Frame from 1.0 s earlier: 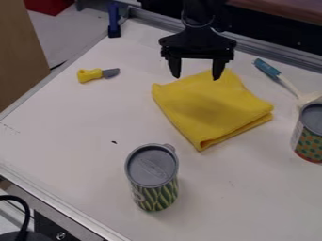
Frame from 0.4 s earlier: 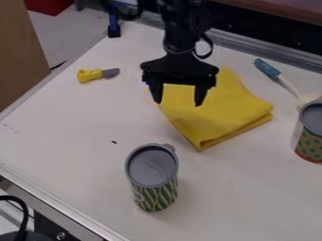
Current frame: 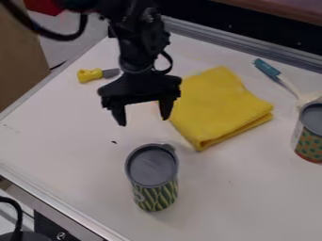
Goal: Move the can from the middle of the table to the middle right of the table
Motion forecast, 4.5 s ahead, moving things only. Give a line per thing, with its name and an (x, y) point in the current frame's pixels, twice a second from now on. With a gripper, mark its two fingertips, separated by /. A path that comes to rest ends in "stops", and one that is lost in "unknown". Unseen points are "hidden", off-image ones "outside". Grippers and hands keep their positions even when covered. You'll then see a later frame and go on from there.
green beans can: (152, 177) (152, 177) (152, 177) (169, 176) (197, 173) (224, 171) (258, 172) (294, 175) (300, 175) (299, 175)
black robot gripper: (123, 125)/(165, 119) (112, 152)/(147, 133) (112, 172)/(136, 140) (135, 179)/(151, 143) (167, 182)/(176, 146) (199, 186)/(201, 149) (234, 189)/(234, 153) (271, 192)/(269, 156) (248, 182)/(254, 147) (193, 147)/(218, 119)

